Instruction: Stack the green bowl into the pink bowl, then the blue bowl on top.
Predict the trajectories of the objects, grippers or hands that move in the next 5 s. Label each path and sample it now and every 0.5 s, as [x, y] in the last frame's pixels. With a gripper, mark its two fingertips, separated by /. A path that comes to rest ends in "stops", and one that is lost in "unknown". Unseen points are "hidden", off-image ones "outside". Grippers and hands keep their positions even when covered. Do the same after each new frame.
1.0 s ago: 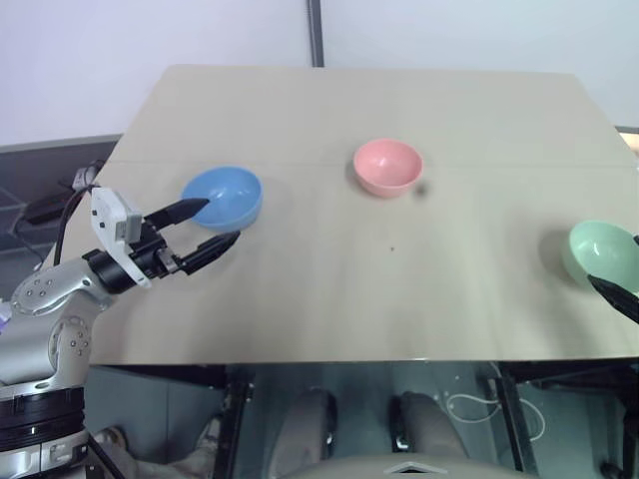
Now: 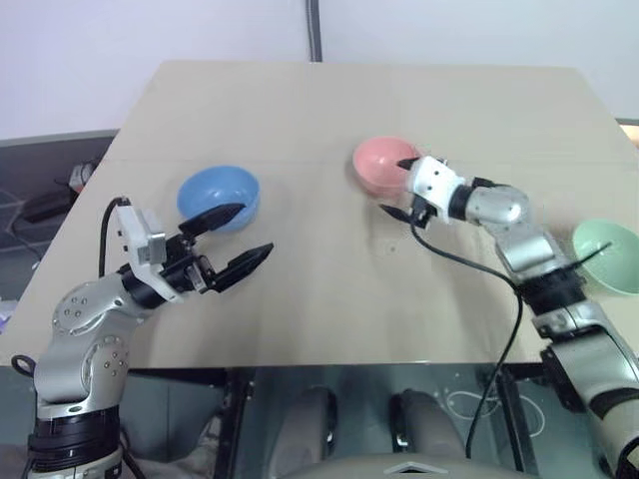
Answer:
pink bowl: [386, 167] [389, 179] [394, 201] [397, 218] stops
green bowl: [607, 255] [607, 255] [607, 255] hidden [607, 255] [611, 247] [441, 168] [396, 210] stops
blue bowl: [219, 199] [219, 199] [219, 199] [219, 199] [219, 199] [219, 199] [219, 199] [219, 199] [219, 199] [218, 196] [247, 177]
left gripper: [246, 206]/[274, 243] [246, 205]/[277, 243] [254, 201]/[284, 240] [270, 204]/[296, 247] [332, 237]/[323, 306] [333, 237]/[327, 302] [316, 230]/[321, 287] [290, 217]/[306, 269] [227, 185]/[261, 225] [213, 201]/[238, 240] [255, 197]/[262, 206]
right gripper: [396, 164]/[378, 205] [393, 183]/[383, 216] [403, 201]/[394, 238] [430, 197]/[416, 237] [573, 235]/[548, 250] [584, 251]/[571, 265] [423, 199]/[410, 207] [401, 206]/[382, 240] [427, 205]/[411, 246] [432, 201]/[414, 245] [438, 205]/[416, 246]

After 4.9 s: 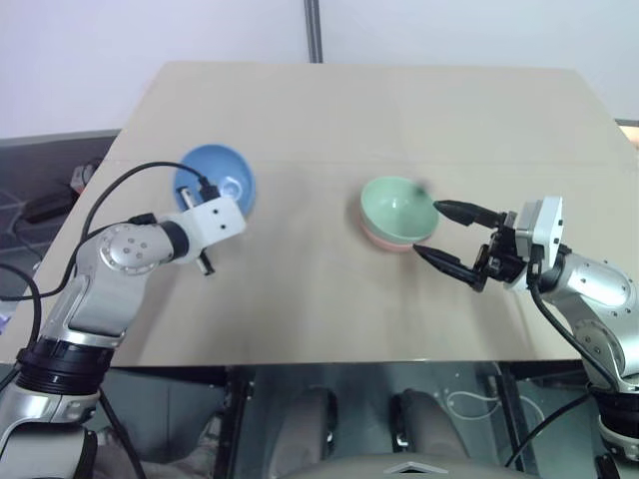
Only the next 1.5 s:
blue bowl: [214, 184] [381, 150] [399, 183] [406, 203]
left gripper: [225, 198]/[232, 207] [377, 195]/[382, 203] [325, 168]/[337, 190] [289, 169]/[306, 193]
right gripper: [433, 204]/[412, 245] [458, 209]/[432, 246] [467, 224]/[441, 259] [479, 236]/[453, 269]

